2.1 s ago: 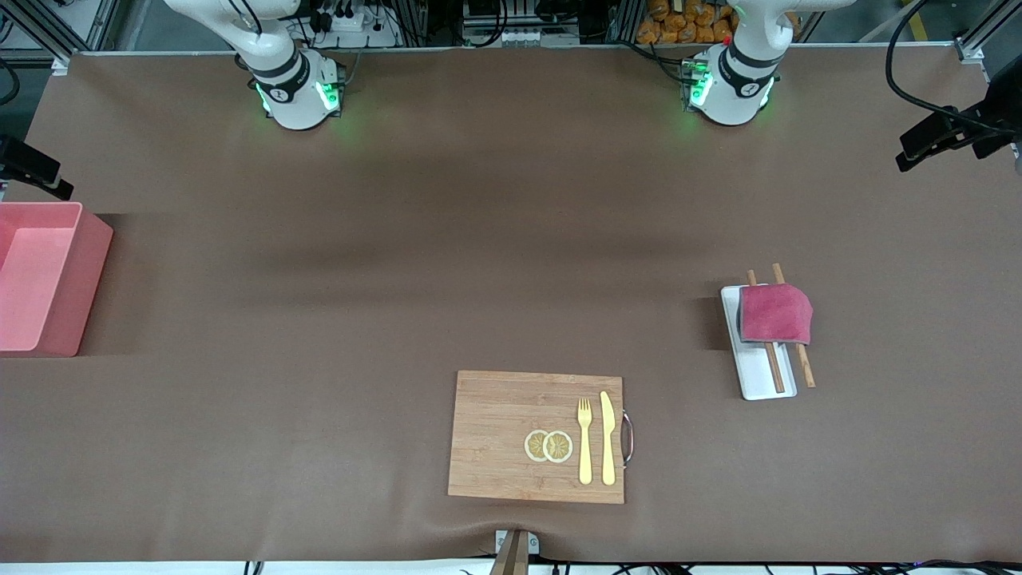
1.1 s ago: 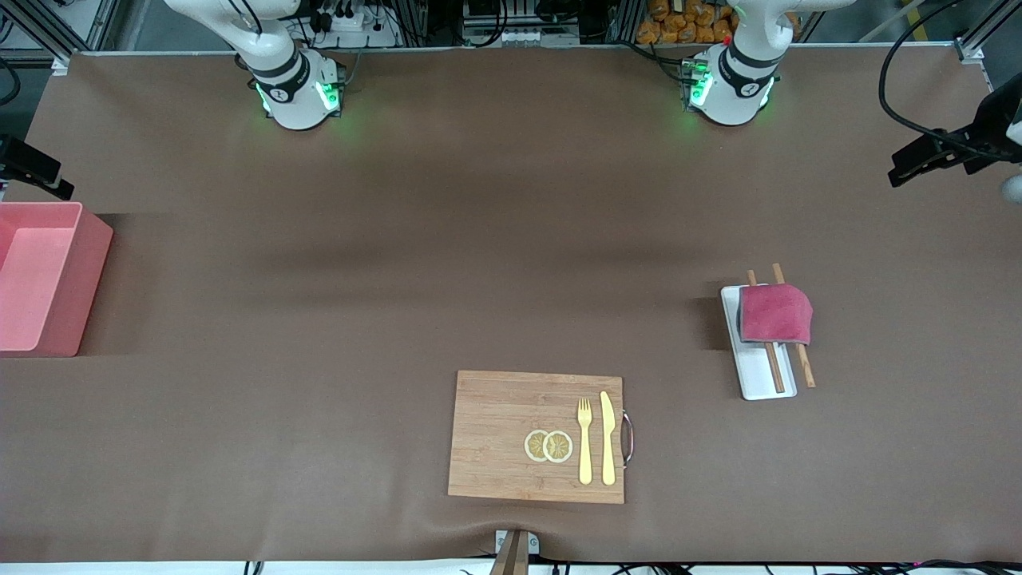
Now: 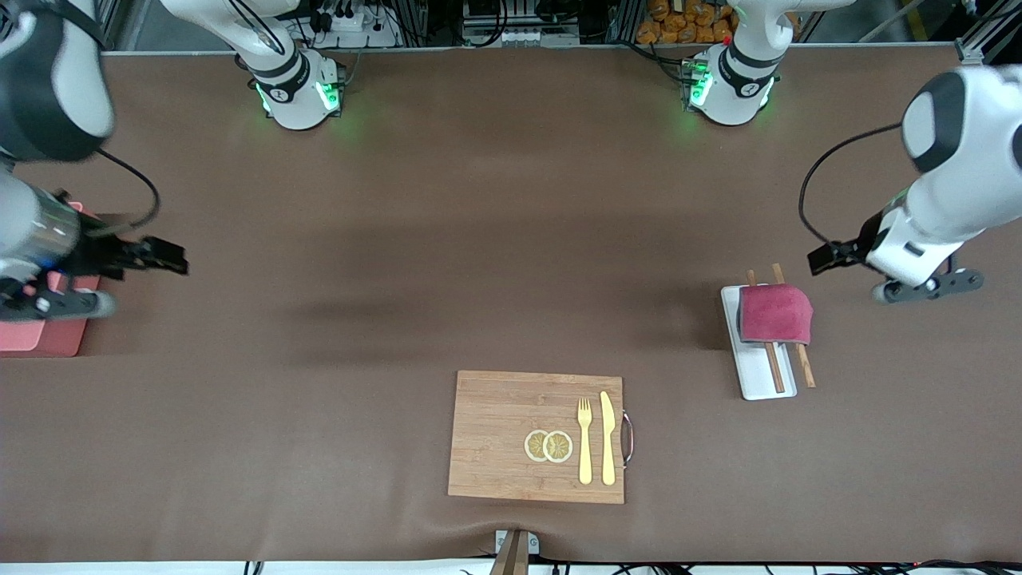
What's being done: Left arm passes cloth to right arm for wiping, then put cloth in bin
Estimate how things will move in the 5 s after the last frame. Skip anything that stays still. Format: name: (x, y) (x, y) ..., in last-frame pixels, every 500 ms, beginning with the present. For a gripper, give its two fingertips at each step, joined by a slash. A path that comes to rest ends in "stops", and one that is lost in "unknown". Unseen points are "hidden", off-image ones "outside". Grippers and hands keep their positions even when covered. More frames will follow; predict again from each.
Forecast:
pink cloth: (776, 313) (776, 313) (776, 313) (776, 313) (776, 313) (776, 314) (776, 316) (773, 317) (724, 313) (586, 289) (476, 289)
robot's left gripper: (815, 271)/(868, 263) (791, 304)/(841, 297) (765, 311)/(807, 303) (773, 310)/(795, 306) (781, 310)/(791, 308) (781, 312)/(793, 310) (784, 314)/(795, 312) (791, 315)/(793, 314) (737, 305)/(740, 304) (601, 276)/(603, 275) (474, 279)/(476, 278)
robot's right gripper: (125, 274)/(184, 269) (176, 318)/(232, 310) (253, 304)/(295, 293) (277, 292)/(313, 283) (286, 286)/(322, 283) (288, 278)/(322, 288) (288, 276)/(323, 287) (288, 276)/(323, 287) (288, 275)/(323, 287) (292, 261)/(324, 285) (334, 233)/(366, 267)

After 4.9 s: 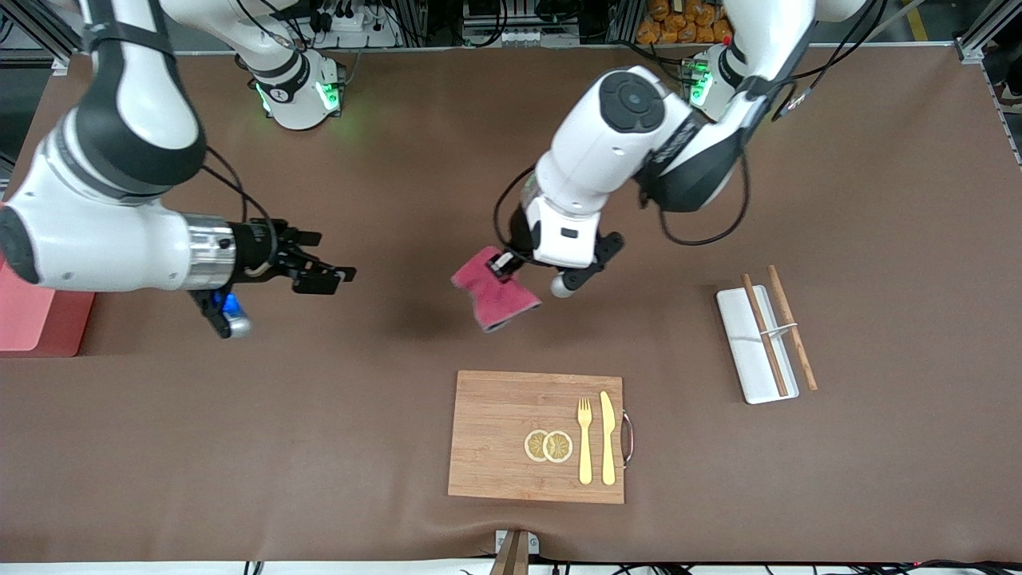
pink cloth: (495, 289) (424, 289) (415, 284) (403, 285) (330, 288) (257, 292) (171, 292) (58, 288) (5, 289) (3, 294) (24, 305)
robot's left gripper: (500, 277)/(502, 275) (426, 277)/(428, 275) (414, 270)/(415, 268) (415, 271)/(416, 269) (411, 281)/(419, 267) (502, 321)/(514, 276) (669, 333)/(694, 288) (812, 306)/(852, 269) (916, 239)/(981, 227) (903, 214)/(969, 206) (898, 212)/(963, 205)
robot's right gripper: (320, 240)/(352, 273) (362, 231)/(392, 268) (376, 250)/(400, 288) (386, 265)/(396, 280) (389, 269)/(389, 270) (305, 280)/(306, 280) (122, 276)/(123, 276) outside outside outside outside

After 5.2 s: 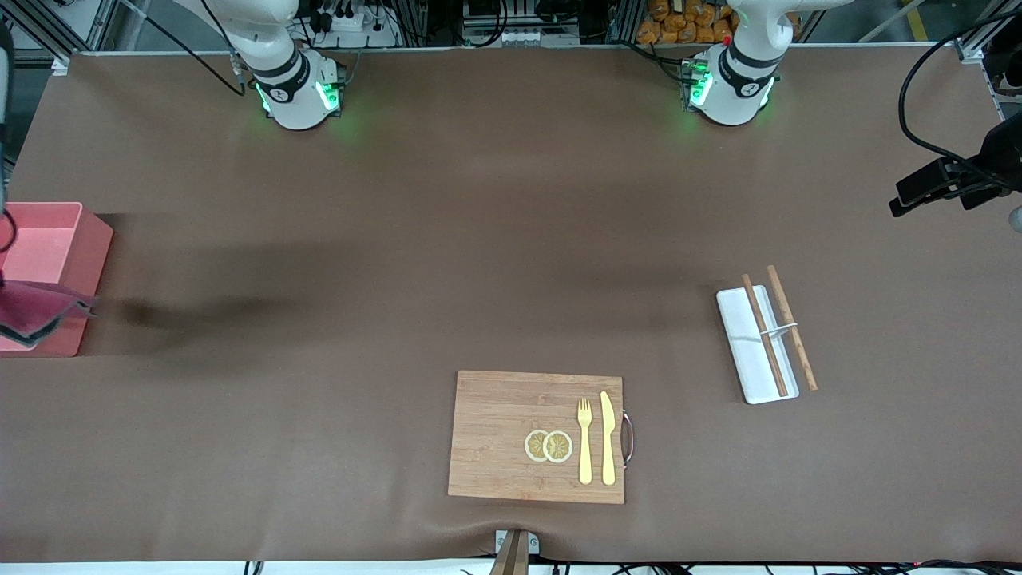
pink cloth: (38, 311) (139, 315) (267, 325) (350, 313) (285, 318) (173, 322) (79, 303) (13, 280) hidden hidden (22, 291)
robot's right gripper: outside (98, 309)/(99, 309) (265, 322)/(266, 322) (342, 289)/(343, 289) (264, 315)/(264, 315) (133, 309)/(134, 309) (28, 286)/(29, 286) outside outside outside outside/(62, 261)

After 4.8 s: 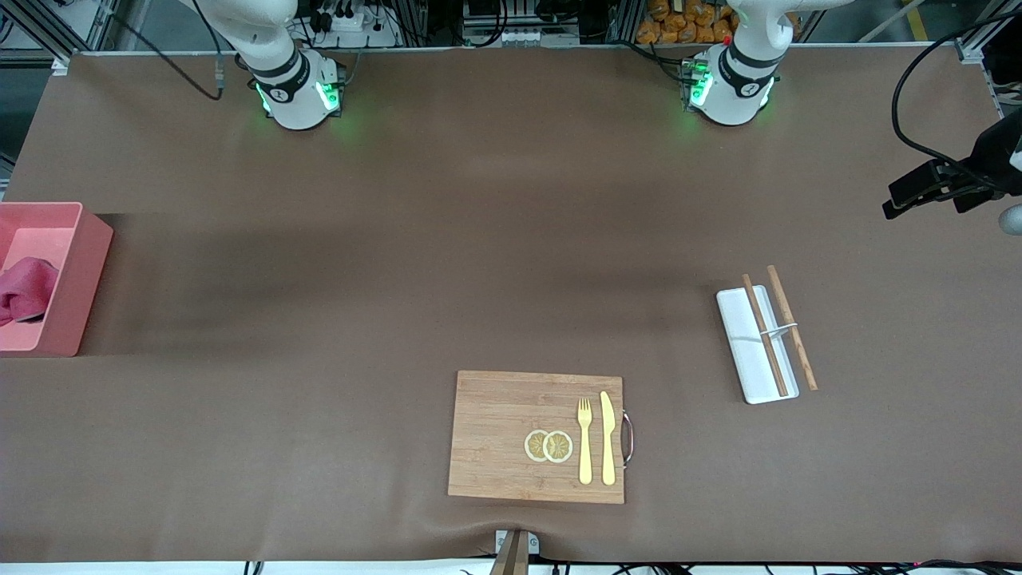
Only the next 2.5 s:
robot's left gripper: (888, 213)/(954, 207) (886, 213)/(951, 207) (888, 210)/(955, 204) (892, 183)/(960, 175) (897, 173)/(965, 164) (899, 168)/(968, 159)
robot's right gripper: outside (36, 241)/(99, 230) (50, 173)/(111, 175) (51, 174)/(111, 176) (35, 174)/(97, 178) (27, 173)/(90, 178)

